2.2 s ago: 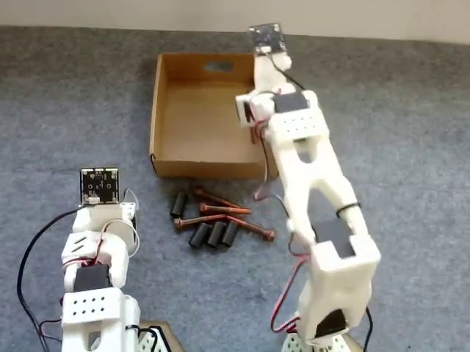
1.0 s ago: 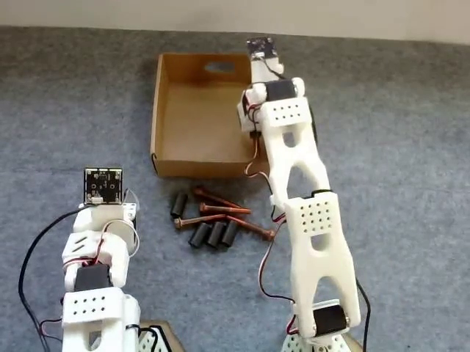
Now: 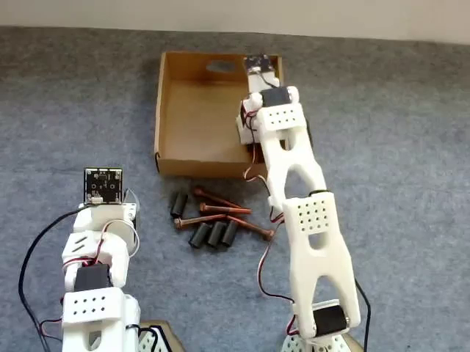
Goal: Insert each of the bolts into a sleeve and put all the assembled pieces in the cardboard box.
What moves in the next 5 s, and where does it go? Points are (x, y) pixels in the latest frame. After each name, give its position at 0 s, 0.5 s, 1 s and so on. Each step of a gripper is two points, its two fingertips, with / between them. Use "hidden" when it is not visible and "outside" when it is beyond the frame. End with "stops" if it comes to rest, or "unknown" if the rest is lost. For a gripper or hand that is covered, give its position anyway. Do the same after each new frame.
cardboard box: (220, 115) (219, 116) (219, 117) (219, 117) (214, 117) (209, 118) stops
right gripper: (245, 140)/(263, 136) (243, 130)/(266, 126) (247, 124)/(269, 120) (290, 116)/(309, 116) (286, 123)/(307, 123) (278, 126)/(299, 125) (307, 119)/(326, 121) (331, 101)/(350, 106) (274, 148)/(294, 146) (243, 206)/(264, 202) (230, 230)/(251, 224)

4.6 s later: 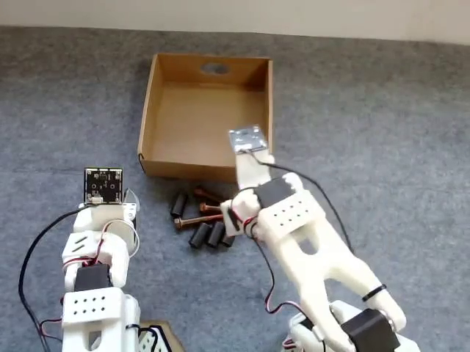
right gripper: (239, 217)/(261, 213) (228, 233)/(249, 227) (212, 240)/(237, 230) (217, 236)/(240, 228) (219, 233)/(243, 227) (228, 233)/(249, 227) (230, 224)/(250, 223) (227, 221)/(248, 224) (226, 222)/(246, 226) (226, 221)/(243, 224) (229, 226)/(245, 225)

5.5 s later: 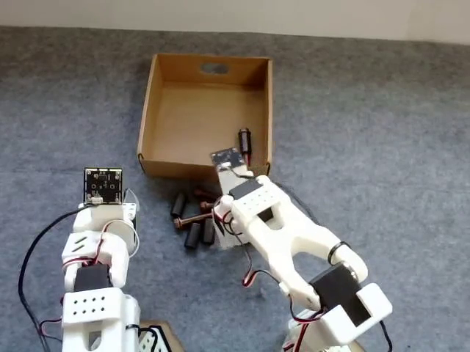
left gripper: (115, 226)/(120, 226) (115, 226)/(120, 226) (115, 226)/(120, 226) (115, 226)/(120, 226) (115, 226)/(120, 226) (115, 226)/(121, 226) (120, 224)/(126, 224) (124, 223)/(130, 223) (134, 221)/(141, 222) (161, 219)/(169, 221) (162, 222)/(175, 225)
right gripper: (232, 231)/(246, 227) (263, 233)/(277, 229) (288, 234)/(302, 231) (294, 237)/(307, 233) (299, 239)/(312, 235) (301, 240)/(315, 235) (291, 233)/(305, 229) (280, 227)/(295, 223) (272, 221)/(287, 218) stops

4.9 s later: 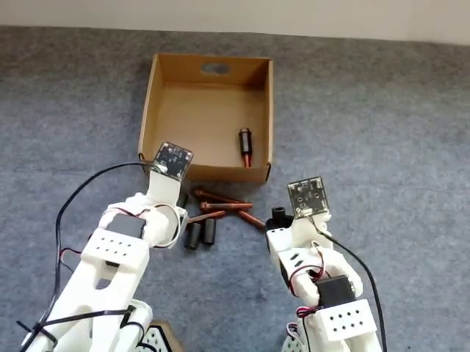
copper bolt: (198, 218) (198, 218) (196, 218) (195, 219) (190, 219) (183, 218) (175, 218) (175, 221) (174, 225) stops
left gripper: (162, 221)/(174, 225) (163, 225)/(181, 223) (161, 225)/(180, 223) (159, 224)/(179, 222) (156, 223)/(174, 222) (150, 223)/(168, 221) (145, 223)/(161, 220) (144, 221)/(159, 219) (143, 219)/(158, 217) (139, 218)/(155, 216) (137, 227)/(156, 224)

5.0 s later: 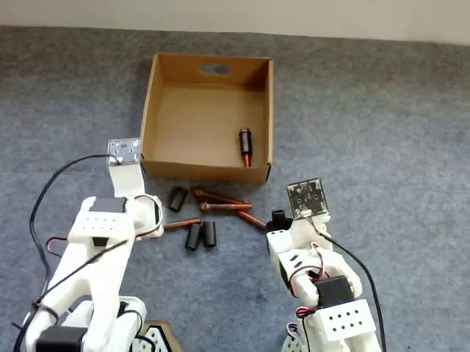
copper bolt: (174, 226) (166, 229) (166, 229) (166, 229) (166, 227) (164, 216) (163, 208) (163, 209) (160, 213) (155, 219) (150, 225)
left gripper: (137, 227)/(156, 224) (140, 219)/(158, 217) (142, 225)/(160, 224) (143, 231)/(163, 231) (143, 232)/(163, 233) (139, 217)/(155, 213) (136, 205)/(149, 197) (141, 205)/(154, 198) (143, 207)/(156, 202) (144, 210)/(155, 207) (144, 212)/(155, 212)

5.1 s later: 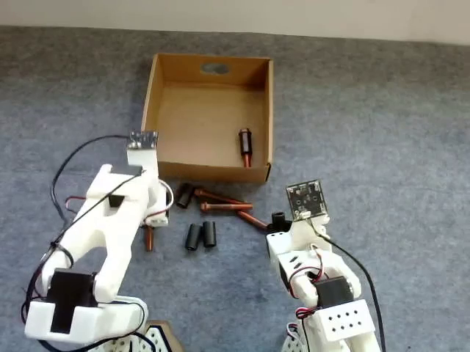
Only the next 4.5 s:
black sleeve: (279, 221) (279, 221) (279, 221) (279, 221) (279, 221) (280, 222) (280, 217) (281, 180) (283, 159) (283, 159)
copper bolt: (149, 227) (146, 220) (145, 215) (145, 213) (157, 203) (186, 180) (235, 173) (246, 162) (258, 135) (278, 113)
left gripper: (144, 213)/(155, 213) (138, 208)/(149, 206) (135, 204)/(145, 200) (135, 201)/(145, 198) (149, 192)/(159, 190) (180, 176)/(192, 177) (229, 170)/(241, 175) (240, 159)/(254, 163) (252, 131)/(267, 134) (271, 108)/(287, 112)
right gripper: (271, 226)/(287, 223) (271, 226)/(287, 223) (271, 226)/(287, 223) (271, 226)/(287, 223) (271, 226)/(287, 223) (272, 227)/(288, 224) (272, 222)/(288, 219) (272, 183)/(290, 180) (273, 161)/(292, 158) (273, 161)/(292, 158)

